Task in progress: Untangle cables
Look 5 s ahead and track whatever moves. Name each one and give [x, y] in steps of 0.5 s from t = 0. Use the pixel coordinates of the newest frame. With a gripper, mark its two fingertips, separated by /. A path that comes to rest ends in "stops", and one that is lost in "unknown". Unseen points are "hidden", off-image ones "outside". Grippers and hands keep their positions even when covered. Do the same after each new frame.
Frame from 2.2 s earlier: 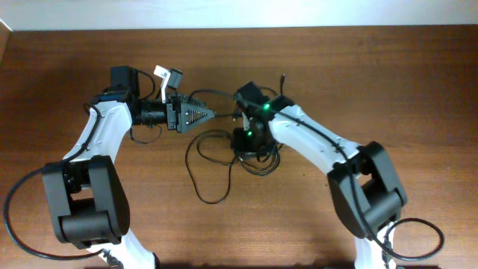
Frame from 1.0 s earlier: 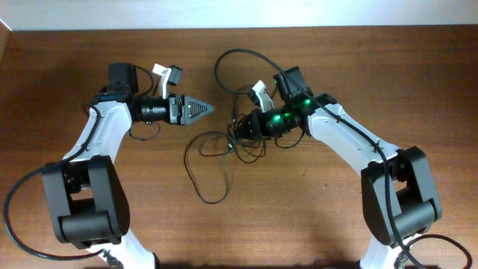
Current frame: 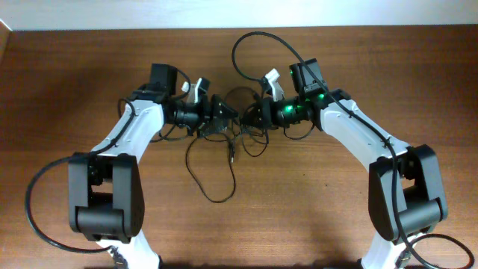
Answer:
long black cable: [246, 122] [248, 121] [249, 121] [249, 121] [235, 117] stops
thin black cable: [243, 132] [243, 132] [244, 133] [245, 134] [232, 127] [232, 127] [232, 127] [232, 127] [232, 127] [243, 134] [243, 138]
robot's left gripper: [225, 126]/[237, 114] [225, 124]/[225, 123] [221, 130]/[238, 113] [243, 131]/[243, 130] [219, 125]/[219, 125] [227, 122]/[227, 122] [218, 121]/[218, 121] [218, 121]/[218, 121] [218, 121]/[218, 121] [211, 121]/[211, 121] [201, 126]/[219, 118]
robot's right gripper: [243, 121]/[243, 121] [241, 124]/[241, 124] [245, 125]/[245, 125] [245, 125]/[246, 125] [257, 121]/[261, 123] [238, 115]/[246, 119] [227, 116]/[231, 120] [224, 117]/[227, 119] [227, 122]/[227, 122] [289, 70]/[289, 70] [360, 106]/[370, 114]

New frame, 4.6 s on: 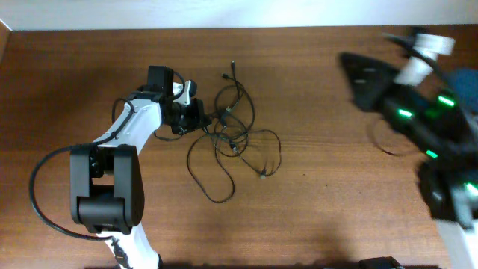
thin black cable: [246, 136] [243, 138] [240, 141] [238, 142] [239, 144] [239, 145] [240, 146] [241, 148] [245, 151] [254, 155] [255, 155]
robot's left gripper: [210, 122]/[210, 122] [200, 126]/[220, 117] [205, 124]/[214, 120] [198, 124]/[206, 119] [201, 122]/[202, 122] [201, 122]/[201, 122] [201, 122]/[201, 122] [213, 115]/[213, 115] [196, 84]/[196, 84] [212, 92]/[212, 92] [214, 102]/[214, 102]
robot's right gripper: [336, 57]/[336, 57] [337, 113]/[351, 121] [250, 155]/[269, 154] [209, 171]/[221, 157] [212, 123]/[228, 117] [205, 132]/[218, 130] [211, 138]/[212, 138] [224, 127]/[231, 128] [271, 103]/[270, 106] [252, 112]/[250, 111] [222, 116]/[226, 112]

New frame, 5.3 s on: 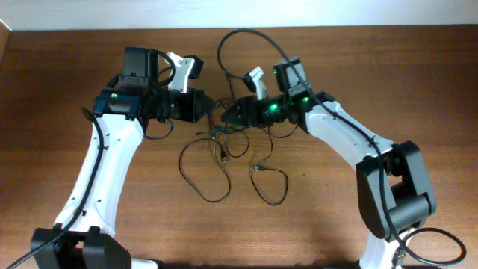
long black cable: [230, 117] [239, 105] [263, 96] [299, 119] [309, 158] [315, 165] [332, 167] [332, 167] [332, 167] [329, 157] [329, 155]
short black USB cable: [206, 164] [211, 160] [207, 143] [218, 142] [208, 156] [206, 163] [205, 165] [205, 165] [205, 165] [212, 147] [213, 143]
thin black cable: [255, 155] [255, 152] [212, 114] [168, 126] [183, 146] [190, 153] [193, 156] [193, 156] [191, 156] [176, 150] [174, 149]
robot's left gripper: [214, 104]/[214, 104] [193, 104]/[193, 104] [121, 95]/[121, 95] [47, 119]/[47, 119] [110, 122]/[113, 117] [127, 133]/[153, 108] [180, 147]/[194, 138] [179, 149]/[195, 138] [173, 153]/[193, 138] [185, 144]/[199, 126] [186, 160]/[204, 136]
robot's right gripper: [222, 118]/[231, 120] [253, 87]/[253, 87] [370, 47]/[371, 47] outside [443, 128]/[450, 135] [343, 129]/[378, 138] [253, 184]/[265, 174] [235, 183]/[238, 175] [240, 181]/[240, 181] [231, 135]/[231, 135] [233, 134]/[233, 134]

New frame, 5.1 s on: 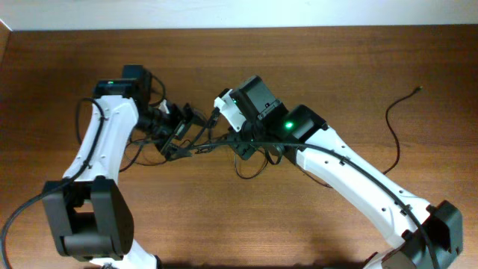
long black cable: [329, 155] [329, 155] [326, 152] [340, 149] [389, 155] [420, 159] [424, 162] stops
short black USB cable: [213, 143] [213, 142] [209, 137] [210, 130] [212, 128] [211, 128] [205, 132] stops
thin black cable: [175, 149] [181, 147] [181, 144] [184, 139] [187, 144] [184, 148] [175, 152] stops
robot's left gripper: [192, 154]/[210, 127] [205, 152]/[218, 134] [203, 141]/[203, 141] [167, 135]/[167, 135] [149, 137]/[149, 137] [149, 146]/[173, 121] [145, 119]/[172, 96] [187, 131]/[220, 121] [195, 134]/[229, 126] stops
robot's right gripper: [233, 134]/[233, 134] [233, 134]/[233, 134] [228, 128]/[228, 128] [276, 106]/[276, 106] [437, 85]/[438, 85] [453, 105]/outside [452, 104]/outside [452, 104]/outside [452, 104]/outside [452, 104]/outside [425, 97]/[448, 123]

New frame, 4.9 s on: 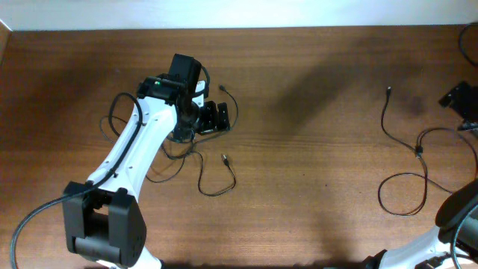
short black USB cable: [205, 132] [205, 132] [205, 132] [205, 132] [205, 132] [205, 132] [205, 132] [205, 131] [208, 129] [219, 121] [221, 124]
thin black cable: [172, 152] [173, 152] [174, 152] [175, 152] [175, 152] [175, 152] [176, 152] [179, 152] [184, 149] [197, 137] [200, 138]
robot's left gripper: [195, 134]/[229, 126] [195, 134]/[229, 126] [203, 127]/[210, 125] [147, 121]/[148, 120] [149, 144]/[149, 144] [162, 154]/[162, 154] [169, 158]/[169, 158] [163, 144]/[170, 141] [175, 132]/[175, 132] [197, 111]/[197, 111] [198, 111]/[198, 111]
robot's right gripper: [442, 101]/[470, 126] [346, 108]/[372, 124] [315, 123]/[347, 128] [284, 135]/[315, 135] [220, 157]/[248, 144] [208, 167]/[235, 150] [220, 162]/[248, 146] [224, 157]/[253, 143] [224, 152]/[254, 142] [235, 140]/[249, 144] [234, 140]/[244, 148]

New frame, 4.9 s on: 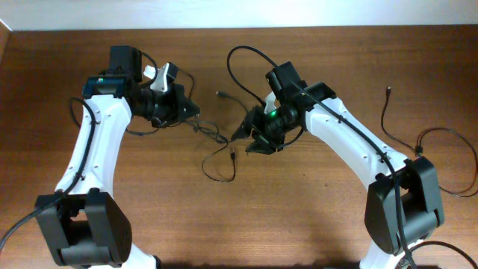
short black USB cable: [221, 123] [221, 125] [222, 127] [222, 127] [224, 130] [223, 131] [223, 132] [223, 132] [223, 134] [215, 137] [214, 139]
thin black cable: [199, 137] [203, 140] [208, 142] [209, 142] [215, 147] [217, 149] [217, 149] [215, 149] [217, 155] [217, 164] [214, 164]
robot's left gripper: [198, 110]/[198, 110] [212, 117]/[212, 117] [217, 117]/[217, 117] [214, 119]/[214, 119] [221, 122]/[221, 122] [214, 124]/[214, 124] [214, 126]/[214, 126] [215, 132]/[215, 132] [215, 131]/[215, 131] [203, 130]/[203, 130] [201, 132]/[201, 132]
robot's right gripper: [232, 139]/[245, 149] [225, 135]/[236, 147] [231, 134]/[237, 141] [233, 135]/[239, 141] [226, 138]/[229, 141] [232, 138]/[238, 145] [225, 146]/[230, 150] [213, 141]/[218, 146] [216, 147]/[221, 152] [220, 163]/[220, 163] [207, 159]/[214, 160]

